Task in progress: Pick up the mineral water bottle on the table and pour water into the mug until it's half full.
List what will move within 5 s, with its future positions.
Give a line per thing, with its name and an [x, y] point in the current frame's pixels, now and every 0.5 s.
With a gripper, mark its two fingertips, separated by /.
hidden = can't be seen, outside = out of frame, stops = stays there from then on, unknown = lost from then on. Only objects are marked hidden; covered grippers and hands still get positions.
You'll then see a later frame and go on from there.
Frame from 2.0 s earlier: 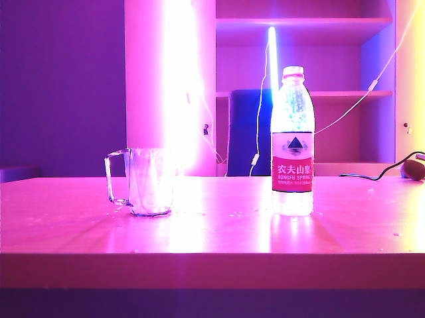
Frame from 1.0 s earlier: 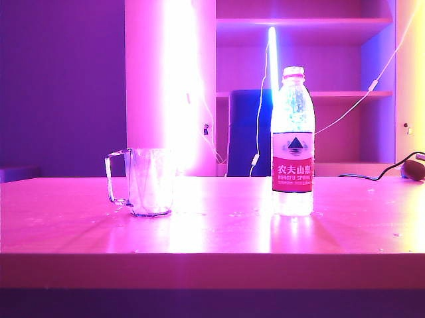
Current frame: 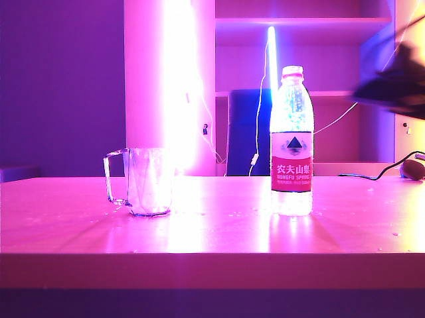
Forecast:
clear water bottle with red label: [293, 142] [291, 141] [287, 141] [278, 137] [258, 113] [249, 124] [241, 127] [239, 112] [241, 106] [243, 105] [240, 117]
black robot gripper: [353, 97]/[381, 93] [296, 128]/[327, 126] [267, 145]/[299, 142] [261, 146]/[291, 139] [246, 125]/[272, 108] [240, 136]/[255, 111] [240, 138]/[244, 112] [242, 123]/[240, 97] [246, 117]/[242, 91] [247, 117]/[243, 91] [240, 127]/[241, 102]

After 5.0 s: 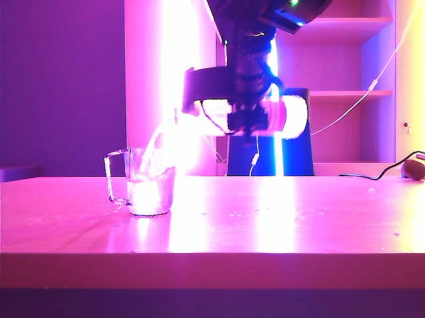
clear water bottle with red label: [240, 117] [249, 131] [277, 141] [292, 141] stops
black robot gripper: [240, 127]/[241, 101] [234, 135]/[261, 121] [257, 144]/[292, 138] [264, 138]/[307, 135] [277, 99]/[319, 93] outside outside outside outside outside outside

